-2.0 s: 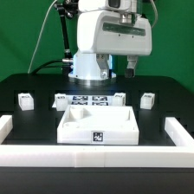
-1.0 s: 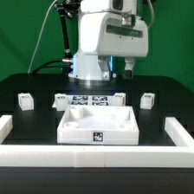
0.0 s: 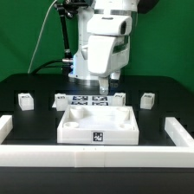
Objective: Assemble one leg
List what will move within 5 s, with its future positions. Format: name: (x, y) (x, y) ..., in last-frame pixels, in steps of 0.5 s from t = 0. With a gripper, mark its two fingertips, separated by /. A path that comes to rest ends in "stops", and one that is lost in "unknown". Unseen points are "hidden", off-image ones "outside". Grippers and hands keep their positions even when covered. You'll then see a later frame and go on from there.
white square tabletop: (99, 124) (99, 124) (99, 124) (98, 124) (98, 125) (102, 126) (112, 127) (129, 132) (134, 134) (138, 135) (138, 135)
gripper: (106, 94)/(112, 88) (108, 101)/(107, 95) (102, 115)/(102, 107) (99, 117)/(100, 109) (100, 113)/(100, 113) (100, 113)/(100, 113) (109, 115)/(109, 114) (126, 120)/(126, 119) (130, 122)/(130, 121) (131, 124)/(129, 119) (132, 126)/(128, 118)

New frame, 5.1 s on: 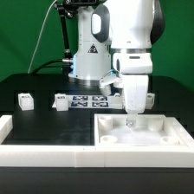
gripper: (132, 126)/(128, 118) (134, 102)/(132, 97) (131, 96)/(134, 92) (122, 98)/(139, 94) (119, 99)/(143, 96) (117, 98)/(142, 98) (126, 95)/(151, 94) (132, 91)/(156, 91) (136, 92)/(159, 91) (137, 97)/(160, 98) (139, 98)/(158, 99)

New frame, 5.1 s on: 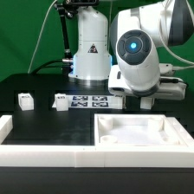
white table leg with tags: (148, 101) (147, 101) (146, 91) (150, 84) (145, 85) (140, 86) (142, 86) (150, 85) (158, 85) (168, 86) (166, 92)
gripper: (141, 98)/(156, 99) (144, 98)/(154, 99) (142, 90)/(153, 90) (145, 82)/(156, 81) (138, 89)/(149, 88) (134, 86)/(145, 85) (135, 85)/(147, 84) (143, 85)/(155, 84) (152, 86)/(165, 84) (160, 86)/(174, 84) (159, 90)/(173, 88)

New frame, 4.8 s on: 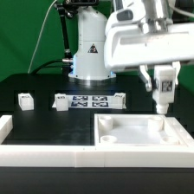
white table leg with tags: (164, 88) (170, 99) (173, 112) (172, 118) (170, 122) (171, 123) stops
gripper: (156, 88)/(170, 87) (164, 94)/(178, 92) (162, 115)/(177, 113) (164, 118)/(178, 116) (159, 124)/(174, 122) (159, 125)/(178, 122) (152, 126)/(185, 122) (154, 114)/(187, 109) (162, 114)/outside (158, 119)/(192, 109) (157, 121)/(192, 113)

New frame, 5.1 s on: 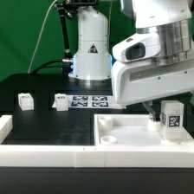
gripper: (159, 121)/(189, 114) (163, 120)/(179, 116) (164, 120)/(180, 119) (169, 119)/(181, 122) (172, 118)/(187, 123) (165, 117)/outside (157, 120)/(192, 117) (162, 122)/(192, 115) (168, 121)/(183, 118) (164, 121)/(181, 119) (166, 120)/(179, 122)

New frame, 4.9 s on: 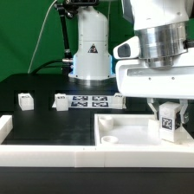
gripper: (165, 120)/(180, 122) (172, 119)/(181, 123) (169, 118)/(186, 124) (162, 118)/outside (159, 118)/outside (165, 118)/(188, 116) (165, 117)/(182, 116) (165, 118)/(180, 120) (170, 117)/(178, 121) (166, 115)/(185, 123) (164, 116)/outside

